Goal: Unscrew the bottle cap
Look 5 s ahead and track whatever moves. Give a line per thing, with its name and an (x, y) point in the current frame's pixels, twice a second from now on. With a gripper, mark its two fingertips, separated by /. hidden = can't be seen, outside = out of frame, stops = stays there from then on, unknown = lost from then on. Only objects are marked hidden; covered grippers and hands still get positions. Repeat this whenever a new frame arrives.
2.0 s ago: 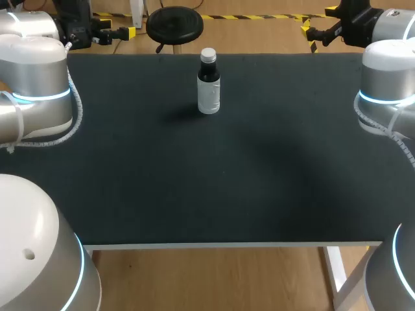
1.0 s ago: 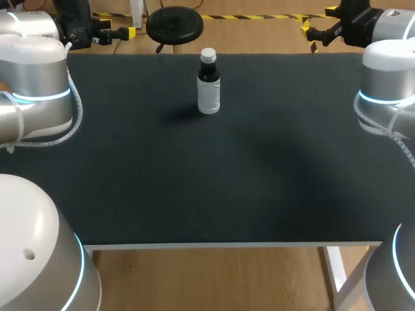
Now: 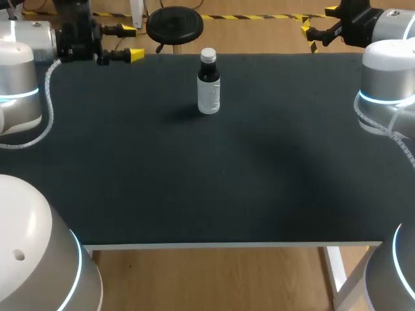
robot's left gripper: (138, 32)/(144, 50) (154, 45)/(154, 64) (170, 51)/(168, 70) (187, 56)/(184, 74) (197, 57)/(193, 74) (206, 57)/(200, 75) (212, 57)/(205, 74) (217, 59)/(210, 76) (219, 60)/(212, 75) (218, 62)/(215, 70) (214, 59)/(211, 67)

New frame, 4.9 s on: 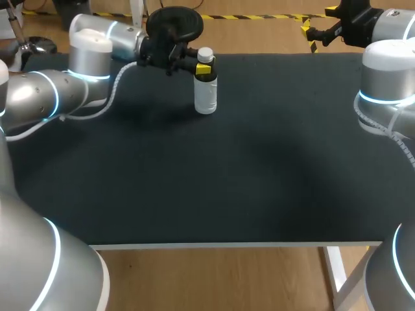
robot's right gripper: (302, 28)/(323, 11) (302, 28)/(323, 11) (302, 28)/(323, 11) (302, 28)/(323, 11) (302, 28)/(323, 11) (289, 29)/(307, 13) (268, 43)/(282, 25) (243, 54)/(257, 35) (243, 53)/(256, 34) (223, 61)/(236, 41) (203, 70)/(218, 51)

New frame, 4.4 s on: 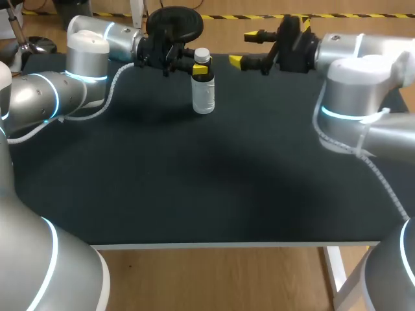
robot's right gripper: (228, 57)/(241, 38) (206, 69)/(221, 51) (194, 70)/(210, 52) (190, 68)/(207, 51) (187, 65)/(204, 49) (184, 68)/(200, 50) (186, 63)/(203, 47) (187, 62)/(204, 46) (187, 61)/(202, 46) (192, 56)/(199, 49) (194, 57)/(199, 49)

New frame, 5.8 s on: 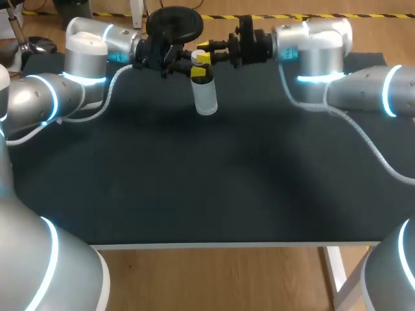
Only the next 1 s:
white bottle cap: (198, 56) (196, 54) (206, 42)
robot's right gripper: (195, 57)/(194, 50) (194, 55)/(190, 48) (208, 43)/(202, 36)

